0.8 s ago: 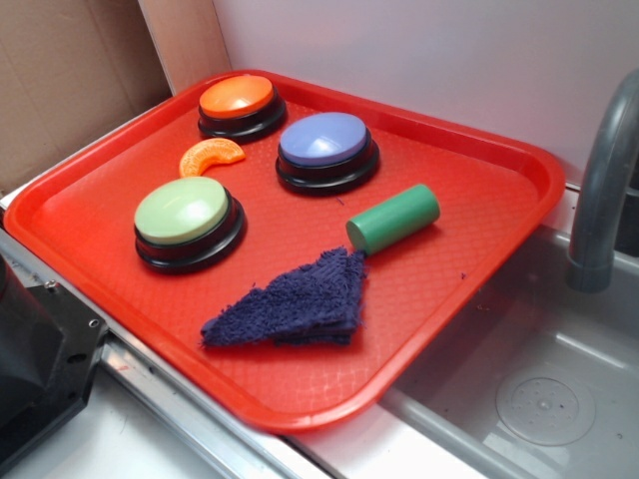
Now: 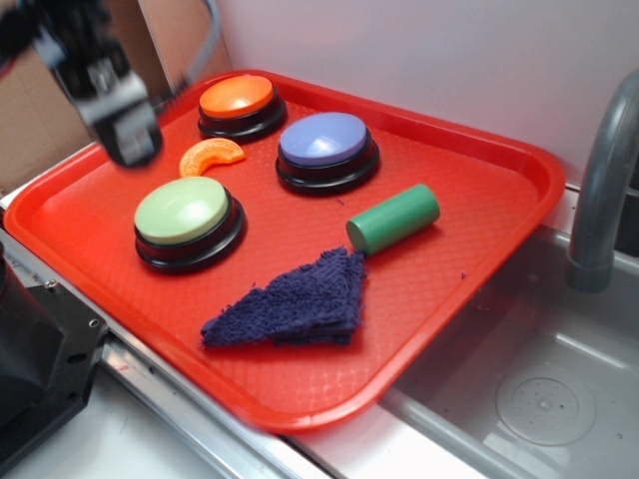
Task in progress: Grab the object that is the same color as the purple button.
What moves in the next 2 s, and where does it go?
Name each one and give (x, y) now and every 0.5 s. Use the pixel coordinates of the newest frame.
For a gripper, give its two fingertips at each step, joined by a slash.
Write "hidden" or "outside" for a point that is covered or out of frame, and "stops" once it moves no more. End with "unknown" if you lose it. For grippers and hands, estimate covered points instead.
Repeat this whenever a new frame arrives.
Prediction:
dark purple cloth: (297, 304) (297, 304) (332, 303) (254, 249) (176, 196)
green cylinder: (392, 219) (392, 219) (406, 212) (409, 210) (412, 208)
robot's right gripper: (109, 118)/(141, 160) (207, 279)/(231, 342) (321, 323)/(340, 384) (279, 317)/(289, 354) (163, 210)/(178, 231)

